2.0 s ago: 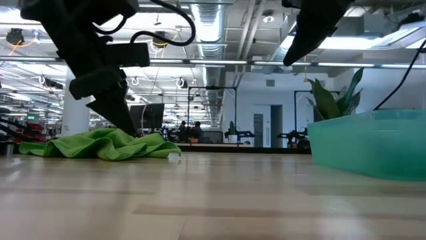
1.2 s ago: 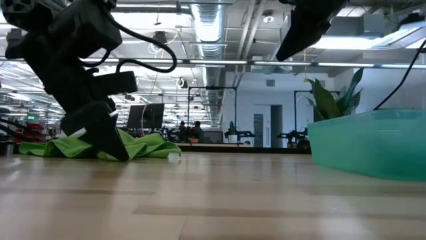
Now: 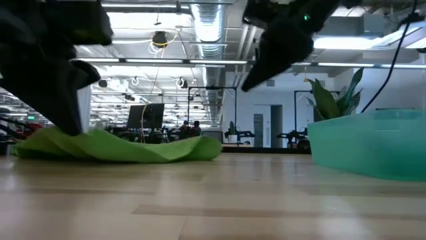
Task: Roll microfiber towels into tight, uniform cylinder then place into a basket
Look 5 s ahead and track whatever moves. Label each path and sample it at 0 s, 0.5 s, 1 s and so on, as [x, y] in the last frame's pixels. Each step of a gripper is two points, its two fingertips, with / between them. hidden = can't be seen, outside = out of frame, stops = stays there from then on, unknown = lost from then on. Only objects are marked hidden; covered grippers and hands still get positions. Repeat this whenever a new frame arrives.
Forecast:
green microfiber towel: [114, 147] [90, 151] [87, 151] [103, 150] [126, 139] [139, 131] [141, 130] [141, 129] [143, 128] [165, 119] [174, 90]
left gripper: [73, 135]/[79, 133] [13, 133]/[21, 130] [9, 136]/[17, 133] [45, 133]/[52, 130] [83, 99]/[89, 96] [96, 71]/[103, 69] [91, 65]/[98, 62] [77, 63]/[85, 60] [72, 64]/[79, 61] [48, 41]/[56, 37] outside
right gripper: [246, 91]/[242, 87] [232, 142]/[226, 136] [220, 164]/[215, 155] [233, 161]/[230, 156] [255, 144]/[252, 140] [276, 119]/[272, 115] [270, 107]/[266, 101] [278, 109]/[274, 103] [286, 111]/[281, 105] [326, 104]/[319, 97] [375, 14]/[367, 9]

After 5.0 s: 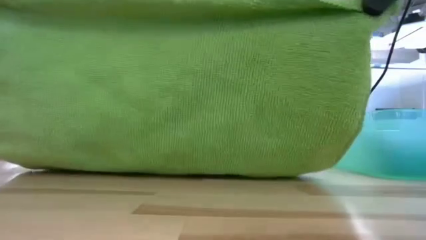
green microfiber towel: [174, 90] [159, 126] [155, 142] [158, 150] [163, 157] [164, 156] [165, 157] [163, 159] [162, 160] [155, 161] [142, 165]
left gripper: outside [81, 64]/[87, 62] [93, 89]/[98, 87] [98, 96]/[102, 94] [100, 97]/[104, 94] [95, 103]/[100, 98] [98, 108]/[103, 102] [116, 122]/[121, 117] [136, 147]/[141, 144] [124, 155]/[130, 152] [129, 145]/[135, 142]
right gripper: [375, 14]/[367, 9] [288, 85]/[284, 81] [268, 129]/[265, 125] [262, 137]/[259, 133] [254, 139]/[252, 135] [251, 139]/[249, 135] [250, 133]/[247, 129] [251, 110]/[245, 105] [241, 121]/[233, 112] [241, 139]/[233, 132] [248, 136]/[242, 130]

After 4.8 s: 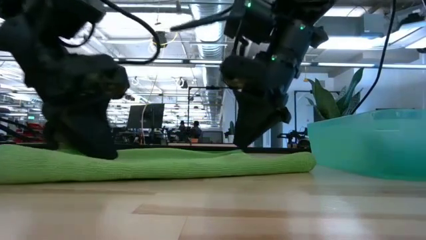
green microfiber towel: [143, 164] [141, 165] [141, 165] [157, 159] [159, 159] [158, 159] [153, 161] [143, 165] [138, 166] stops
left gripper: [110, 159]/[116, 157] [158, 123]/[162, 121] [186, 148]/[190, 145] [168, 152]/[173, 150] [150, 139]/[155, 137] [132, 138]/[138, 136] [122, 146]/[128, 145] [121, 129]/[126, 127] [82, 71]/[96, 71] [43, 43]/[70, 47] [42, 114]/[75, 103]
right gripper: [242, 148]/[235, 142] [258, 118]/[252, 113] [259, 115]/[254, 111] [260, 119]/[255, 115] [260, 119]/[254, 115] [257, 117]/[251, 113] [247, 108]/[241, 105] [232, 92]/[227, 87] [221, 52]/[216, 46] [207, 36]/[203, 30] [199, 67]/[194, 61]

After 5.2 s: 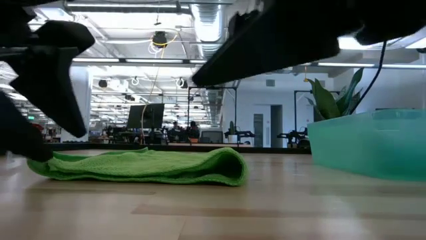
green microfiber towel: [138, 166] [138, 166] [138, 166] [138, 166] [138, 166] [143, 168] [148, 169] [152, 171] [156, 141] [188, 126] [205, 124]
left gripper: [47, 159]/[81, 136] [49, 181]/[81, 156] [52, 181]/[82, 158] [52, 181]/[82, 158] [56, 181]/[71, 168] [63, 179]/[69, 167] [63, 179]/[69, 167] [59, 164]/[65, 151] [35, 125]/[45, 110] outside outside
right gripper: [199, 85]/[193, 79] [225, 177]/[210, 155] [220, 191]/[211, 168] [220, 191]/[211, 168] [220, 191]/[211, 168] [218, 185]/[217, 173] [221, 186]/[217, 175] [234, 190]/[230, 178] [263, 130]/[256, 118] outside outside

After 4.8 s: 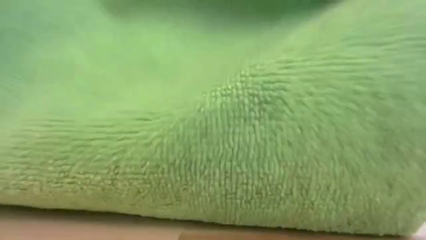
green microfiber towel: [206, 117] [203, 136] [200, 155] [196, 175] [190, 173] [190, 175] [183, 173] [161, 169] [149, 166] [148, 166] [160, 160]
left gripper: outside outside outside [141, 99]/[148, 93] [148, 96]/[156, 88] [152, 135]/[159, 128] [132, 162]/[140, 158] [131, 156]/[138, 151] [133, 139]/[140, 132] [137, 145]/[145, 141] [152, 152]/[160, 150]
right gripper: outside outside outside [272, 137]/[268, 131] [264, 138]/[260, 132] [278, 116]/[274, 109] [292, 135]/[286, 127] [277, 144]/[272, 139] [272, 120]/[268, 116] [280, 103]/[276, 99] [281, 104]/[277, 101]

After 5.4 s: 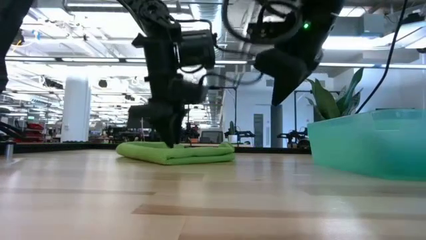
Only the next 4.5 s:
green microfiber towel: [176, 153] [175, 153] [174, 153] [158, 154] [138, 156] [130, 157] stops
left gripper: [170, 147]/[176, 145] [170, 152]/[175, 150] [169, 157]/[175, 154] [128, 135]/[139, 132] [77, 107]/[95, 102] [34, 88]/[57, 81] [37, 100]/[59, 98] [67, 114]/[83, 115] [106, 120]/[113, 119] [108, 118]/[120, 118]
right gripper: [276, 105]/[273, 102] [280, 116]/[277, 112] [285, 126]/[282, 123] [275, 113]/[272, 109] [262, 94]/[258, 90] [239, 77]/[236, 73] [210, 83]/[206, 79] [196, 81]/[191, 76] [188, 75]/[184, 69] [179, 75]/[175, 70]

